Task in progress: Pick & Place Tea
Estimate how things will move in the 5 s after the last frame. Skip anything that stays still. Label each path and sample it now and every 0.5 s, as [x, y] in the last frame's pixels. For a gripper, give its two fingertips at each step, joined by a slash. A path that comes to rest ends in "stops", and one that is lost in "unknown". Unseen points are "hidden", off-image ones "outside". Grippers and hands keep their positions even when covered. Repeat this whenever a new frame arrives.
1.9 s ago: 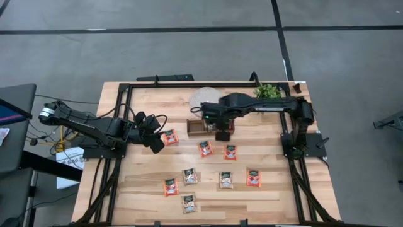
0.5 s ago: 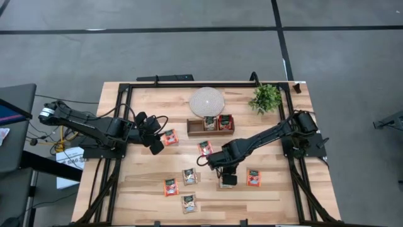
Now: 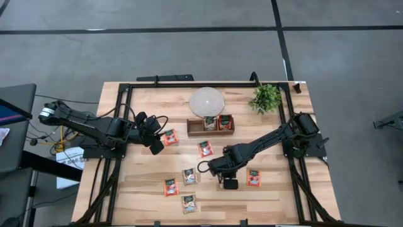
beige tea packet: [226, 180] [226, 180] [226, 180] hidden hidden hidden hidden hidden hidden hidden [206, 126]
robot's right gripper: [227, 174]/[227, 171] [228, 175]/[228, 172] [229, 174]/[229, 171] [230, 171]/[230, 171] [227, 167]/[227, 167] [217, 135]/[217, 135] [215, 117]/[215, 117] [213, 122]/[213, 122] [214, 123]/[214, 123] [215, 121]/[215, 121] [220, 119]/[220, 119]

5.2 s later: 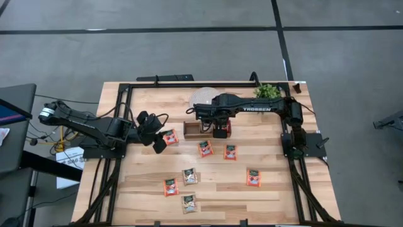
beige tea packet: [206, 126] [205, 126] [205, 126] [205, 126] [205, 126] [205, 126] [205, 126] [205, 126] [206, 125] [209, 122] [212, 119]
robot's left gripper: [165, 126]/[169, 131] [174, 126]/[177, 132] [188, 124]/[191, 130] [198, 124]/[201, 129] [202, 124]/[206, 129] [202, 122]/[206, 128] [203, 123]/[206, 128] [205, 126]/[205, 126] [202, 127]/[202, 127] [204, 124]/[204, 124] [209, 120]/[209, 120]
robot's right gripper: [220, 119]/[220, 119] [217, 119]/[217, 119] [216, 120]/[216, 120] [214, 121]/[214, 121] [213, 121]/[213, 121] [213, 122]/[213, 122] [212, 124]/[212, 124] [212, 124]/[212, 124] [220, 121]/[220, 121] [216, 107]/[216, 107] [222, 111]/[221, 111]

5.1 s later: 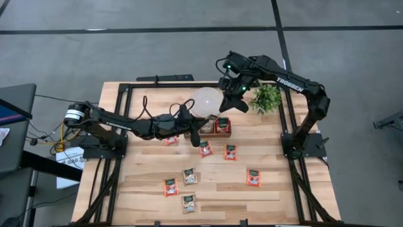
beige tea packet: [212, 118] [212, 118] [212, 113] [210, 108] [210, 108] [210, 108] [210, 107] hidden hidden hidden hidden
robot's left gripper: [209, 119]/[209, 119] [209, 119]/[209, 119] [210, 115]/[210, 115] [207, 110]/[207, 110] [209, 111]/[209, 111] [208, 111]/[208, 111] [206, 110]/[207, 112] [181, 107]/[185, 113] [157, 112]/[163, 117] [153, 115]/[158, 119] [153, 115]/[158, 120]
robot's right gripper: [221, 112]/[220, 111] [218, 110]/[217, 109] [215, 110]/[213, 104] [216, 111]/[214, 106] [214, 109]/[212, 104] [213, 107]/[213, 107] [213, 106]/[213, 106] [215, 111]/[215, 111] [211, 125]/[211, 125] [209, 127]/[209, 127] [209, 122]/[209, 122]

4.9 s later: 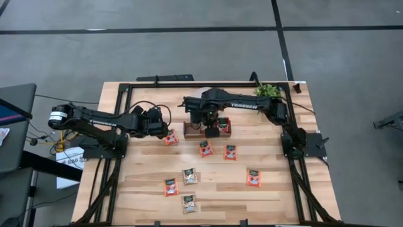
robot's left gripper: [153, 115]/[158, 120] [155, 115]/[160, 119] [155, 115]/[160, 119] [156, 115]/[162, 119] [156, 115]/[162, 119] [157, 115]/[162, 120] [162, 126]/[166, 131] [179, 142]/[180, 148] [196, 146]/[198, 153] [189, 159]/[191, 166] [188, 166]/[190, 172]
robot's right gripper: [209, 124]/[209, 124] [209, 122]/[209, 122] [211, 126]/[211, 126] [210, 125]/[210, 125] [210, 125]/[210, 124] [215, 124]/[215, 121] [231, 126]/[231, 123] [241, 131]/[241, 129] [245, 132]/[245, 129] [254, 134]/[254, 131] [255, 134]/[254, 131]

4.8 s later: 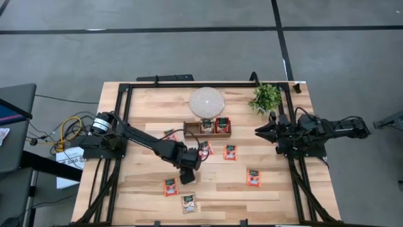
robot's left gripper: [188, 163]/[190, 170] [188, 167]/[191, 174] [187, 168]/[189, 174] [192, 168]/[192, 168] [199, 153]/[199, 153] [207, 132]/[207, 132] [212, 126]/[212, 126] stops
robot's right gripper: [255, 134]/[255, 131] [255, 134]/[254, 131] [255, 135]/[254, 133] [255, 136]/[254, 133] [255, 136]/[254, 134] [253, 137]/[253, 135] [242, 131]/[242, 128] [227, 125]/[228, 118] [219, 127]/[221, 120] [217, 126]/[217, 119] [217, 126]/[217, 121]

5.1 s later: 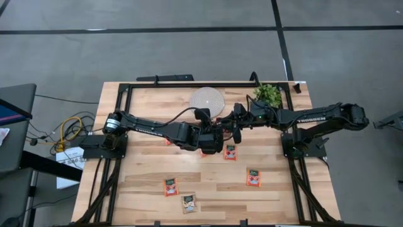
robot's left gripper: [214, 124]/[214, 124] [215, 125]/[215, 125] [214, 122]/[214, 123] [201, 114]/[201, 120] [175, 116]/[179, 123] [170, 117]/[175, 123] [170, 118]/[175, 125] stops
robot's right gripper: [217, 125]/[217, 122] [217, 123]/[217, 123] [217, 123]/[217, 123] [217, 120]/[217, 120] [208, 124]/[208, 124] [207, 121]/[207, 121] [207, 121]/[207, 121] [207, 121]/[207, 121] [207, 121]/[207, 121] [206, 122]/[208, 120] [207, 120]/[208, 117]

